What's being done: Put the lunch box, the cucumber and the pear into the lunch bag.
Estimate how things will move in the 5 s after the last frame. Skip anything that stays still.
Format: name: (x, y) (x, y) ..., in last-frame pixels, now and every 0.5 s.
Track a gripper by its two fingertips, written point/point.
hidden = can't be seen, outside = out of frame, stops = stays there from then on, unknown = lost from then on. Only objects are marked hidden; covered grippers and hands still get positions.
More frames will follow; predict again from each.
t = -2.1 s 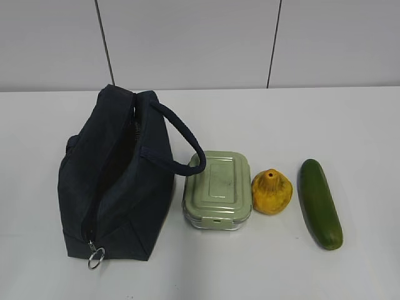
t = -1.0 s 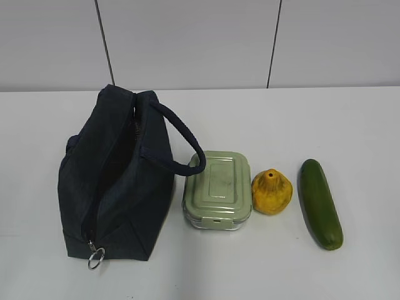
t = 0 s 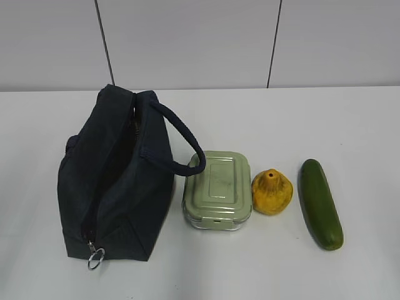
green cucumber: (321, 204) (321, 204) (321, 204) (321, 204) (321, 204) (321, 204) (321, 204) (317, 202) (327, 162) (290, 109) (153, 85)
robot's left gripper: outside outside (4, 122)/(22, 120) (44, 129)/(63, 130) (48, 131)/(66, 133) (45, 129)/(64, 132) (45, 127)/(64, 130) (45, 126)/(63, 129) (51, 143)/(69, 144) (71, 162)/(73, 162) (73, 158)/(73, 158)
robot's right gripper: outside outside (389, 182)/outside (350, 194)/(384, 192) (318, 205)/(358, 204) (310, 218)/(348, 217) (307, 228)/(343, 226) (311, 231)/(332, 229) (321, 194)/(342, 191) (286, 146)/(307, 142) (136, 114)/(163, 113)

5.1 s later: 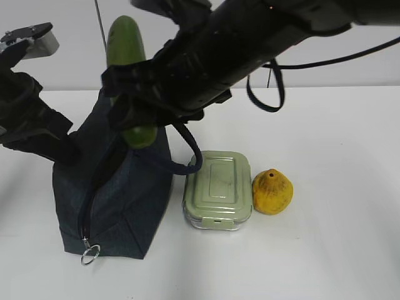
dark blue lunch bag: (113, 173) (115, 172) (119, 169) (122, 167) (119, 166) (117, 167) stops
yellow pear: (272, 192) (272, 192) (273, 192) (274, 192) (274, 192) (274, 192) (274, 192) (274, 192) (256, 152) (223, 110) (132, 106)
green cucumber: (131, 82) (112, 102) (144, 142) (143, 159) (124, 171) hidden hidden hidden hidden hidden hidden
robot's left gripper: (73, 157)/(73, 157) (74, 154)/(74, 154) (75, 153)/(75, 153) (77, 149)/(77, 149) (76, 149)/(76, 149) stops
robot's right gripper: (120, 120)/(147, 119) (89, 140)/(117, 142) (134, 175)/(159, 171) (130, 182)/(166, 174) (170, 141)/(206, 126) (265, 149)/(294, 136) (265, 183)/(290, 170) (263, 188)/(287, 174) (276, 170)/(284, 164) (228, 96)/(238, 91) (130, 83)/(142, 77)

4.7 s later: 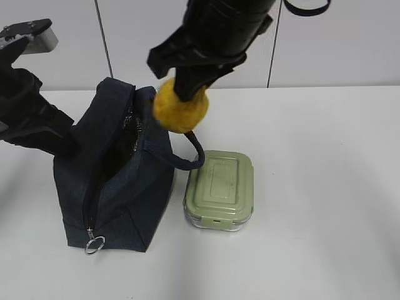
yellow pear: (181, 105) (109, 108) (130, 148) (141, 156) (130, 150) stops
robot's right gripper: (188, 90)/(199, 84) (115, 95)/(126, 90) (139, 153)/(148, 147) (126, 158)/(156, 138) (178, 129)/(207, 119) (252, 140)/(273, 150) (241, 167)/(260, 180) (238, 179)/(256, 192) (237, 177)/(256, 191) (234, 174)/(253, 189) (234, 174)/(254, 189)

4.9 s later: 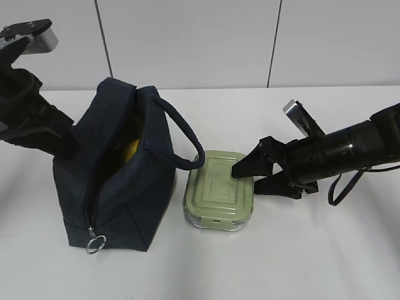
green lunch box: (219, 191) (217, 191) (215, 191) (237, 157) (244, 126) (193, 102) (141, 81) (125, 91) (125, 119) (124, 148) (122, 159)
robot's right gripper: (234, 174)/(254, 189) (230, 187)/(248, 203) (232, 189)/(242, 198) (249, 154)/(260, 161) (264, 130)/(274, 137) (229, 87)/(239, 97) (161, 71)/(176, 82) (156, 114)/(173, 120) (169, 144)/(187, 147) (128, 140)/(146, 143) (112, 141)/(141, 144)

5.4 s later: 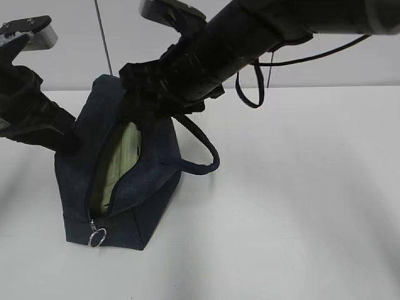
robot's left gripper: (74, 146)/(74, 146) (73, 146)/(73, 146) (62, 132)/(80, 135) (27, 109)/(49, 113) outside/(19, 132) outside/(6, 146) outside/(3, 144) outside/(2, 141) outside/(1, 140) outside/(1, 139) outside
robot's right gripper: (124, 114)/(154, 115) (153, 120)/(182, 117) (165, 119)/(192, 113) (180, 99)/(209, 91) (192, 189)/(216, 169) (145, 251)/(169, 224) (110, 290)/(137, 255) (85, 281)/(118, 245) (76, 277)/(109, 243) (71, 271)/(104, 238) (74, 274)/(107, 241)

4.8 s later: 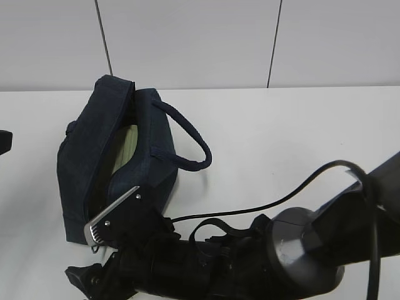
robot's left gripper: outside/(1, 139) outside outside outside outside outside outside outside outside (5, 170)/(25, 178) (47, 188)/(61, 204)
robot's right gripper: (73, 274)/(106, 241) (72, 274)/(106, 241) (68, 278)/(101, 245) (77, 278)/(109, 245) (78, 269)/(104, 243) (80, 267)/(102, 245) (97, 247)/(101, 243) (103, 245)/(103, 245) (105, 229)/(105, 229) (95, 205)/(95, 205) (86, 192)/(86, 192)

